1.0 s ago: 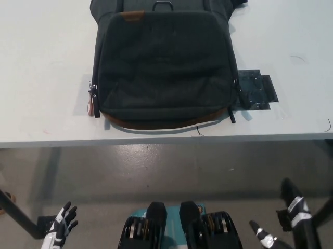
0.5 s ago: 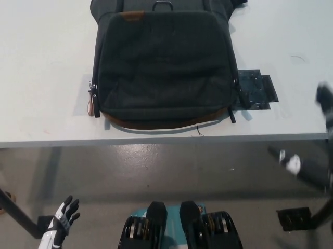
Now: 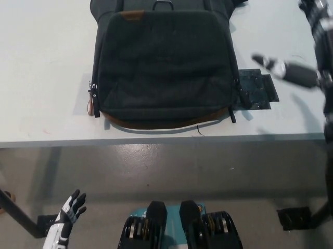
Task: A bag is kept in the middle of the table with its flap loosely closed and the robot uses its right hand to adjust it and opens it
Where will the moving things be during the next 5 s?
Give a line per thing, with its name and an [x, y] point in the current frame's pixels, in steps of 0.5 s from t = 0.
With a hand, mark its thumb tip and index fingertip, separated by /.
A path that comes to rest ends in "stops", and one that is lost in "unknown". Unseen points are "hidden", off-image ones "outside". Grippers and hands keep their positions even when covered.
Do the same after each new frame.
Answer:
dark grey backpack with flap: [164, 62] [164, 62] [164, 62] [164, 62] [164, 62] [164, 62] [168, 61] [168, 62] [172, 77] [173, 106] [171, 107]
left hand: [86, 208]/[85, 194] [96, 187]/[96, 174] [99, 188]/[99, 175] [101, 190]/[101, 177] [103, 191]/[103, 178] [103, 191]/[104, 177] [103, 191]/[104, 177] [102, 195]/[105, 182] [100, 189]/[102, 177] [95, 183]/[97, 169] [97, 184]/[96, 167]
right hand: [253, 57]/[301, 3] [227, 2]/[255, 0] [204, 8]/[214, 1] [196, 14]/[201, 3] [189, 29]/[196, 8] [212, 57]/[221, 38] [212, 54]/[221, 31] [219, 87]/[229, 56] [228, 151]/[230, 115] [228, 219]/[225, 159] [234, 245]/[232, 191]

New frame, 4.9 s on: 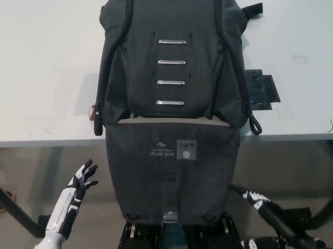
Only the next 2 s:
left hand: [97, 182]/[97, 165] [97, 193]/[95, 174] [88, 210]/[85, 191] [85, 215]/[81, 195] [84, 219]/[80, 199]
right hand: [233, 244]/[228, 186] [237, 248]/[246, 209] [243, 248]/[270, 207] [245, 244]/[276, 195] [244, 243]/[274, 194]

